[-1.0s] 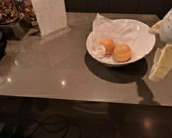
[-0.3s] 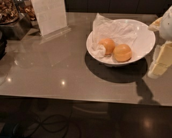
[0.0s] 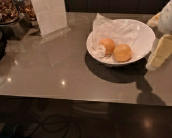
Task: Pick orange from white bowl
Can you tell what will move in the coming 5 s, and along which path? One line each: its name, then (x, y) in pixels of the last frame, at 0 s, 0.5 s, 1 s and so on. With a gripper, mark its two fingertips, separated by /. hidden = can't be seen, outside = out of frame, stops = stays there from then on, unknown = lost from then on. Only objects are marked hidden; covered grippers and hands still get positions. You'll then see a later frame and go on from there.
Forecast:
robot gripper: (150, 68)/(148, 24) (144, 57)/(145, 20) (139, 54)/(142, 21) (135, 55)/(140, 25) (131, 55)/(137, 29) (130, 55)/(136, 30) (128, 54)/(132, 36) (125, 58)/(129, 38) (121, 59)/(125, 43) (121, 60)/(125, 44) (121, 61)/(124, 45)

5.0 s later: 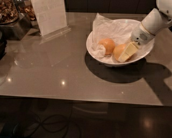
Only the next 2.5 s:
orange: (122, 53) (122, 53) (123, 53) (122, 53) (124, 50) (126, 47)
robot gripper: (121, 61)/(124, 45) (120, 60)/(124, 46) (120, 59)/(124, 47) (120, 59)/(124, 47) (122, 57)/(126, 44) (124, 54)/(128, 41)

